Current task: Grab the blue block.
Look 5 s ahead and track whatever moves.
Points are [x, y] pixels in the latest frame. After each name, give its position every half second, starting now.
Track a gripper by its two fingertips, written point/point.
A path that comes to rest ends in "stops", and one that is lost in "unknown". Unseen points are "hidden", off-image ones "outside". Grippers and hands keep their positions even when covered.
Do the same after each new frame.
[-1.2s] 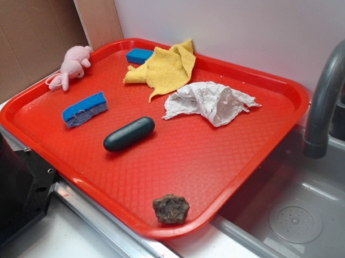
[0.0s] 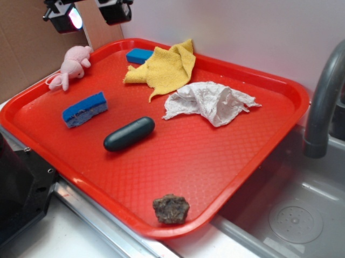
blue block: [144, 57] [144, 57] [144, 57] [144, 57] [136, 62] [114, 77] [100, 88] [100, 88] [100, 89] [95, 81] [82, 25]
robot's right gripper: [84, 32]/[122, 24] [85, 31]/[123, 22] [110, 53]/[142, 34] [123, 63]/[152, 49] [125, 68]/[150, 57] [83, 63]/[97, 60] [91, 40]/[105, 40] [97, 66]/[115, 72] [113, 85]/[119, 100] [116, 88]/[122, 100] [107, 15]/[116, 29]

